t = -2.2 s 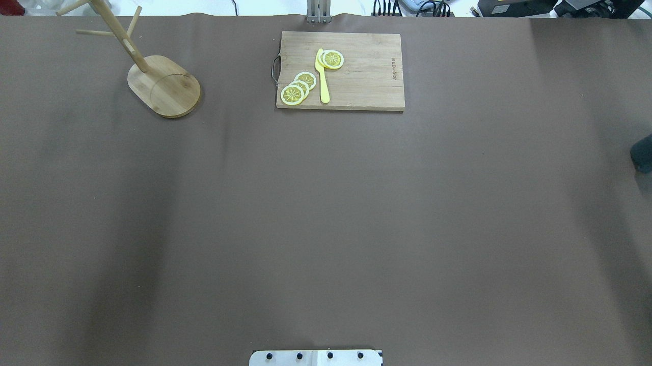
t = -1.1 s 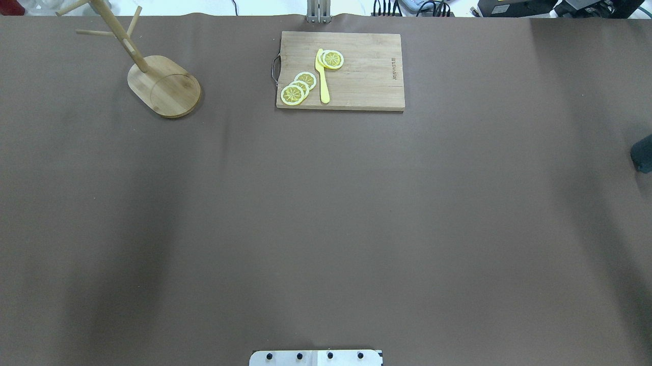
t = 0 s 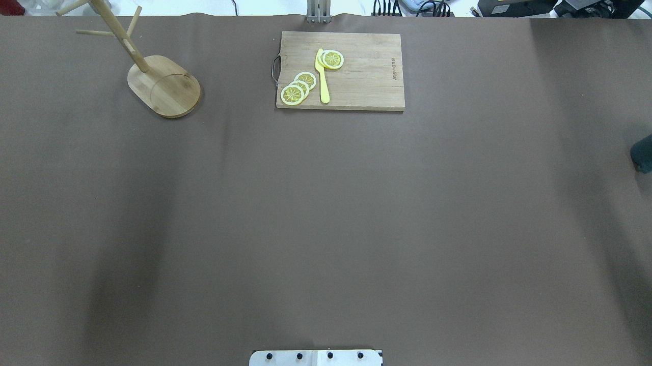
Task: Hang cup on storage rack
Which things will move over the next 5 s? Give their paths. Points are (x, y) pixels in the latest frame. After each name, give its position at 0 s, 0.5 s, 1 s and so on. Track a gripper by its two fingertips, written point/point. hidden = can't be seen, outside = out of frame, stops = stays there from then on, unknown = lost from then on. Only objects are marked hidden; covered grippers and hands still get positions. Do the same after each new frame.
robot's right gripper: outside outside outside outside (641, 180)/outside (639, 181)/outside (638, 182)/outside (636, 148)/outside (648, 115)/outside outside outside

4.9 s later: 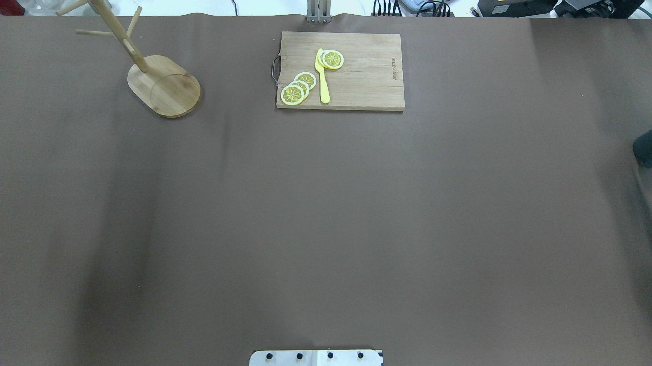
dark teal mug: (650, 148) (646, 140) (642, 132) (626, 123) (567, 115) (470, 131) (409, 136) (348, 141) hidden (300, 175) (297, 173)
robot's right gripper: outside outside outside (632, 107)/(634, 107) (554, 95)/(556, 96) (459, 112)/(461, 113) (402, 131)/(403, 132) (342, 133)/(343, 135) (305, 147)/(306, 149) (293, 157)/(294, 159) (289, 157)/(289, 159)

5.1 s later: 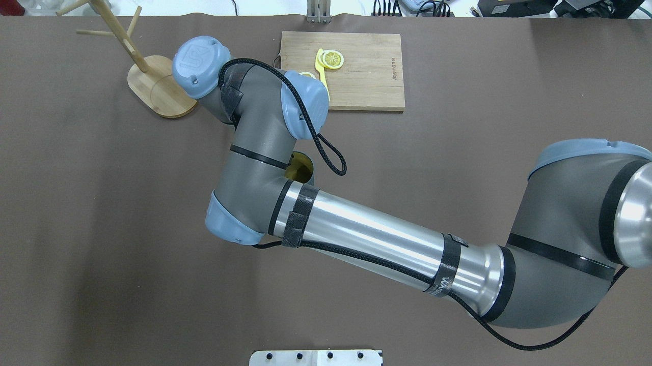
robot's left gripper: outside outside outside outside outside outside outside (36, 98)/(61, 116) (130, 113)/(157, 129) (178, 124)/(205, 142) (209, 125)/(234, 142)
robot's right gripper: (289, 156)/(290, 158) (296, 158)/(296, 159) (298, 160)/(299, 161) (298, 159)/(299, 161) (286, 140)/(301, 161) (315, 106)/(345, 130) (388, 93)/(428, 106) (474, 89)/(519, 91) (578, 99)/(624, 93) outside outside

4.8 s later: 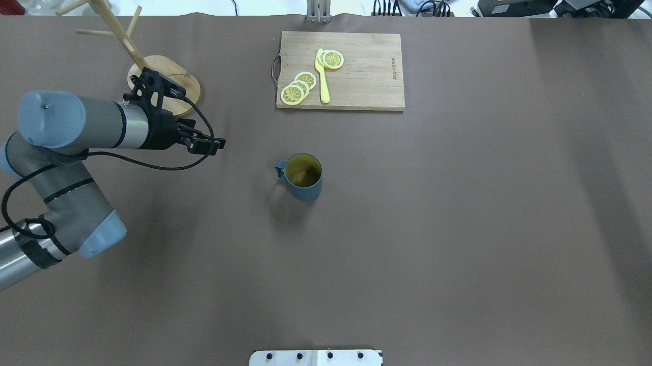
robot's left gripper: (195, 125)/(222, 143) (224, 133)/(248, 150) (238, 150)/(261, 168) (252, 166)/(273, 184) (266, 174)/(282, 188) (273, 176)/(284, 186) (275, 173)/(286, 183) (269, 163)/(281, 172) (273, 159)/(284, 169) stops

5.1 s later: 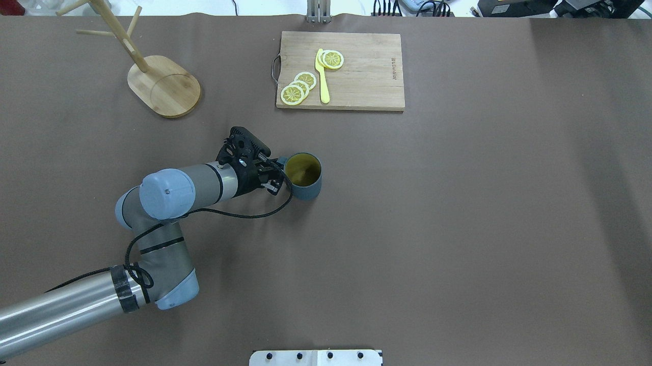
dark teal mug: (303, 176) (301, 170) (304, 151) (308, 132) (290, 104) (263, 72) (237, 40) (217, 15) hidden hidden hidden
robot's left gripper: (277, 161)/(286, 169) (283, 163)/(284, 164) (289, 154)/(291, 155) (294, 148)/(295, 148) (289, 133)/(290, 132) (271, 108)/(272, 106) (245, 75)/(245, 74) (230, 47)/(230, 45) (200, 18)/(199, 16) (186, 14)/(185, 12) (180, 11)/(179, 9)

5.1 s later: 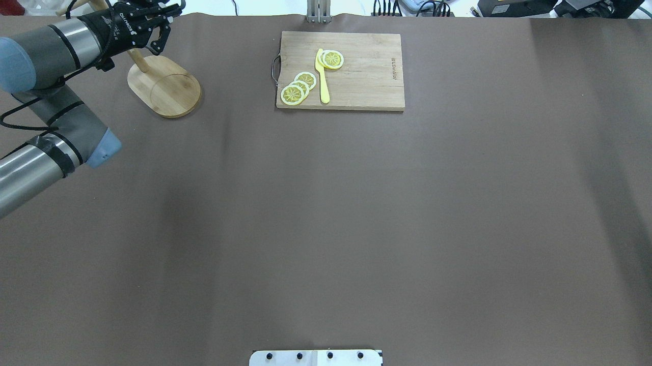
robot's left gripper: (180, 11)/(179, 9) (171, 14)/(170, 12) (163, 23)/(162, 21) (160, 26)/(159, 24) (159, 28)/(157, 26) (159, 28)/(158, 26) (165, 39)/(152, 17) (166, 48)/(143, 7) (161, 58)/(137, 12) (145, 86)/(129, 43) (104, 120)/(105, 110)

